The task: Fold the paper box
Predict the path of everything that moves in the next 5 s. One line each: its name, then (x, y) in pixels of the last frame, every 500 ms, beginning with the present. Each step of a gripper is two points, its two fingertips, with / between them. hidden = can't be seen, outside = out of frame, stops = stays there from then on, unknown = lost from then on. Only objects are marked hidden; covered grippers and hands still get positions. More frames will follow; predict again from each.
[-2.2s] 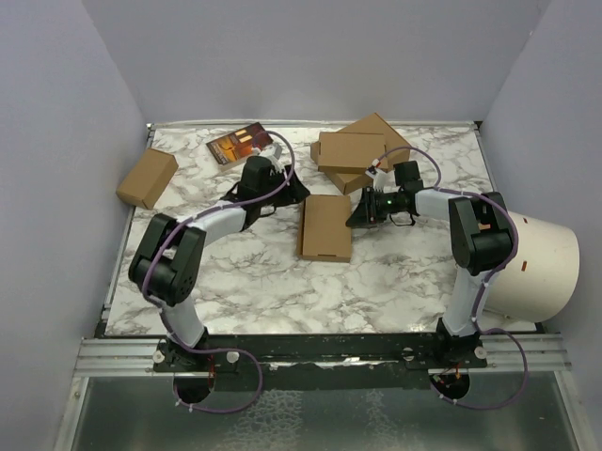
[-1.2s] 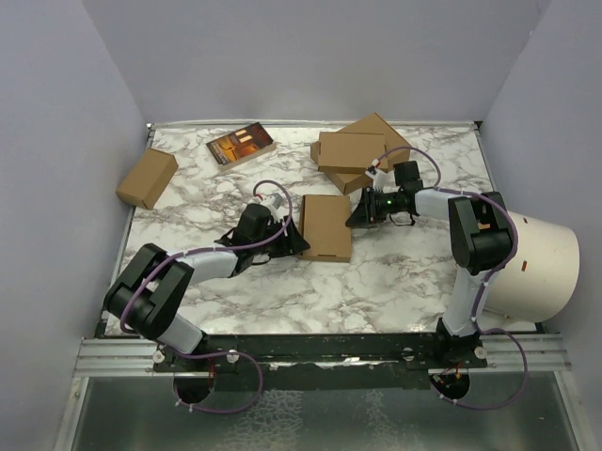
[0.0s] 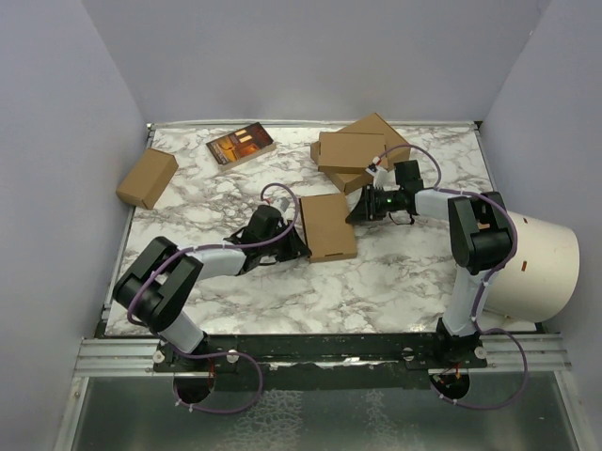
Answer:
flat brown cardboard box: (328, 227) (327, 229) (325, 231) (326, 231) (329, 230) (329, 230) (329, 231) (329, 231) (329, 233) (327, 240) (328, 242)
robot's left gripper: (309, 252)/(311, 252) (301, 251)/(309, 249) (288, 252)/(288, 252) (290, 260)/(290, 260) (306, 262)/(306, 262) (308, 264)/(309, 265) (290, 242)/(291, 242) (292, 217)/(293, 217) (303, 209)/(304, 209) (295, 217)/(296, 217) (287, 218)/(287, 218)
robot's right gripper: (346, 221)/(349, 221) (344, 226)/(350, 225) (356, 221)/(360, 216) (358, 247)/(358, 246) (353, 257)/(353, 256) (356, 255)/(356, 254) (359, 243)/(359, 240) (351, 212)/(350, 209) (349, 212)/(348, 210) (348, 218)/(347, 214) (344, 207)/(344, 206)

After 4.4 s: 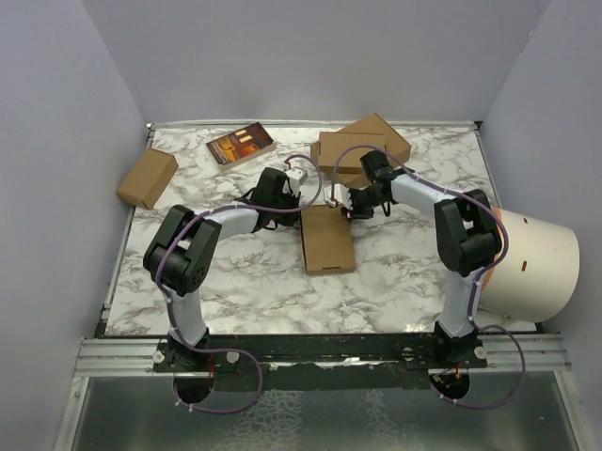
flat brown cardboard box: (327, 240) (328, 241) (328, 243) (336, 255) (335, 257) (332, 264) (331, 267) stops
robot's left gripper: (297, 217)/(298, 218) (289, 216)/(289, 216) (298, 214)/(298, 214) (292, 216)/(292, 216) (275, 242)/(275, 242) (284, 275)/(284, 275) (285, 258)/(285, 258) (287, 255)/(287, 255) (293, 247)/(293, 247) (298, 242)/(299, 242) (288, 246)/(290, 247)
robot's right gripper: (347, 219)/(347, 215) (344, 206)/(344, 205) (341, 211)/(341, 210) (336, 214)/(336, 212) (343, 229)/(343, 226) (349, 249)/(348, 247) (341, 229)/(340, 226) (338, 231)/(337, 229) (337, 234)/(336, 232) (343, 234)/(342, 231) (351, 235)/(350, 232)

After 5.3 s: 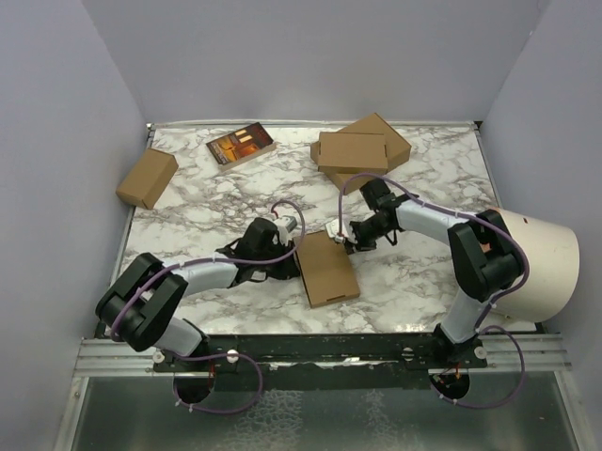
flat brown cardboard box: (326, 268) (331, 266) (330, 265) (330, 265) (330, 265) (331, 264) (332, 263) (332, 263) (322, 259) (308, 251) (295, 238)
robot's left gripper: (298, 272)/(299, 272) (300, 270)/(302, 270) (273, 239)/(299, 246) (278, 251)/(299, 252) (283, 258)/(302, 258) (288, 266)/(307, 264) (301, 267)/(318, 261) (310, 266)/(319, 260) (310, 264)/(316, 260) (275, 237)/(283, 234) (257, 211)/(267, 211)
robot's right gripper: (347, 253)/(346, 250) (352, 247)/(351, 241) (345, 237)/(348, 211) (345, 244)/(351, 234) (344, 250)/(348, 248) (350, 249)/(351, 249) (351, 249)/(351, 249) (351, 249)/(351, 249) (351, 247)/(354, 247) (354, 237)/(358, 232) (355, 235)/(358, 230)

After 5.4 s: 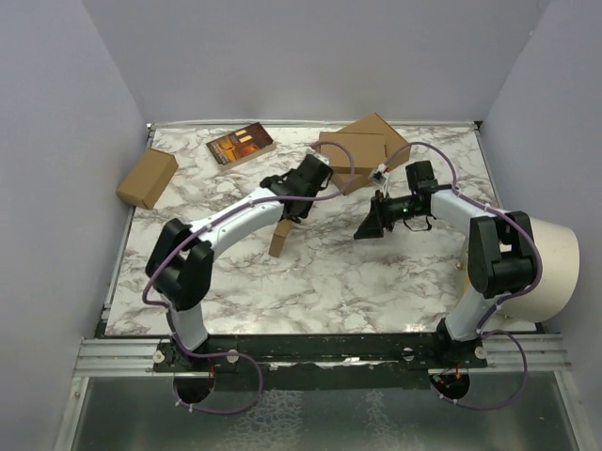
flat brown cardboard box: (285, 227) (294, 228) (299, 230) (300, 232) stops
robot's left gripper: (287, 203)/(297, 207) (291, 206)/(311, 219) (300, 226)/(326, 244) (264, 214)/(276, 214) (265, 227)/(268, 226) (273, 234)/(277, 233) (246, 195)/(272, 195) (232, 134)/(264, 141) (236, 121)/(268, 132) (242, 124)/(273, 136) (244, 128)/(274, 140)
robot's right gripper: (355, 235)/(359, 229) (357, 233)/(361, 227) (358, 233)/(362, 227) (350, 242)/(351, 241) (330, 249)/(331, 249) (328, 237)/(329, 237) (350, 193)/(352, 188) (375, 140)/(403, 105) (399, 125)/(438, 95) (408, 117)/(450, 96) (417, 116)/(460, 95)

